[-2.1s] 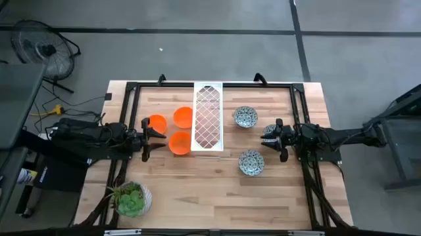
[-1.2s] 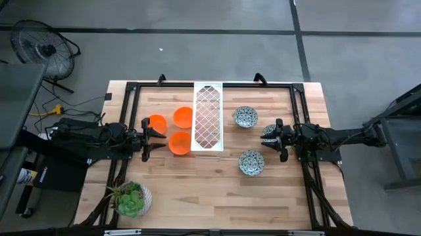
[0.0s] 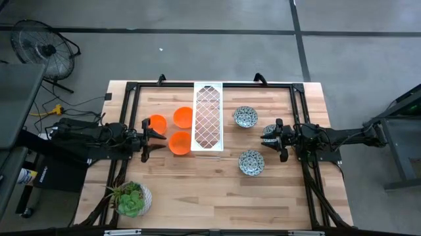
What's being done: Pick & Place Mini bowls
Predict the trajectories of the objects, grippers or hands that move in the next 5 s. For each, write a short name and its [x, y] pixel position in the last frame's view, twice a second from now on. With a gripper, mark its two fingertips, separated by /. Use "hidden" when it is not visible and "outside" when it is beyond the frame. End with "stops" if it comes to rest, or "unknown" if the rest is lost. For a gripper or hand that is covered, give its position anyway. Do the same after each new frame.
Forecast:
robot's left gripper: [166, 140]/[166, 147] [162, 126]/[163, 133] [150, 119]/[151, 126] [148, 122]/[149, 128] [149, 117]/[151, 122] [151, 113]/[154, 118] [150, 113]/[152, 118] [152, 113]/[154, 118] [152, 115]/[154, 119] [153, 118]/[153, 118] [154, 115]/[154, 115]

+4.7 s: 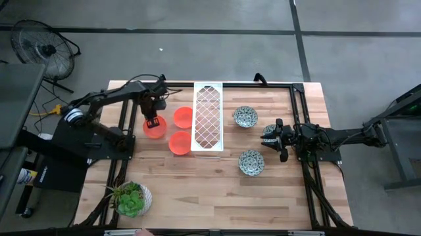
orange mini bowl: [155, 127] [157, 123] [164, 114] [176, 107] [187, 100] [194, 96] [198, 92] [202, 89] stops
robot's left gripper: [154, 117]/[154, 117] [156, 112]/[156, 112] [164, 104]/[164, 104] [177, 93]/[177, 93] [185, 88]/[185, 88] [195, 88]/[195, 88] [200, 81]/[200, 81] stops

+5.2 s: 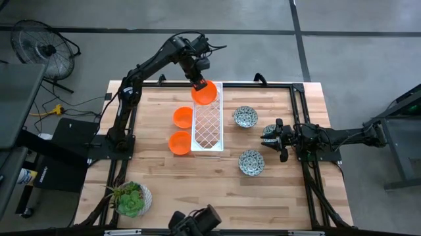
robot's left gripper: [200, 84]/[200, 85] [206, 84]/[206, 85] [205, 81]/[207, 87] [199, 83]/[198, 89] [192, 76]/[191, 83] [177, 90]/[174, 98] [160, 122]/[157, 129] [168, 141]/[162, 146] [173, 146]/[167, 149] [175, 145]/[168, 149] [172, 146]/[172, 146]

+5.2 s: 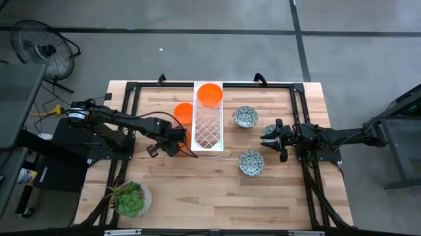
orange mini bowl: [181, 140] [175, 141] [174, 139] [176, 129] [181, 119] [190, 107] [199, 91] [203, 81] [206, 83] [209, 86] [209, 88]
robot's left gripper: [172, 146]/[171, 146] [164, 152]/[164, 152] [164, 147]/[164, 147] [166, 138]/[166, 138] [170, 130]/[170, 130] [180, 117]/[180, 117] [188, 99]/[188, 99] [191, 89]/[191, 89] [197, 89]/[197, 89] [198, 91]/[198, 91] [197, 93]/[197, 93]

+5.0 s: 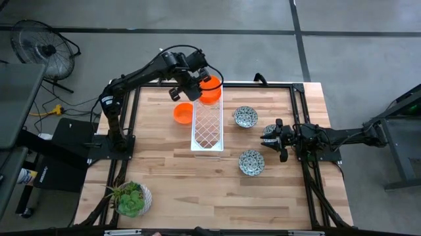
robot's left gripper: [197, 93]/[197, 93] [198, 95]/[198, 95] [198, 95]/[197, 95] [199, 95]/[197, 96] [198, 88]/[192, 92] [195, 82]/[190, 87] [201, 86]/[199, 91] [206, 86]/[206, 87] [205, 84]/[205, 84] [205, 88]/[205, 89] [208, 89]/[208, 90]

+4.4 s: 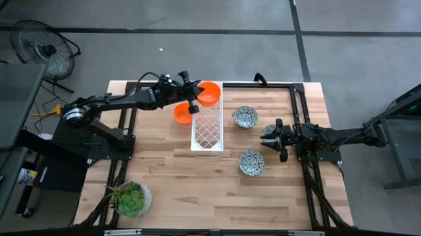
robot's left gripper: [205, 88]/[205, 88] [207, 88]/[207, 89] [209, 94]/[209, 95] [211, 95]/[211, 96] [206, 93]/[206, 93] [185, 103]/[185, 103] [181, 107]/[178, 116] [182, 109]/[178, 119] [178, 110]/[176, 119] [181, 113]/[178, 122] [182, 115]/[179, 123]

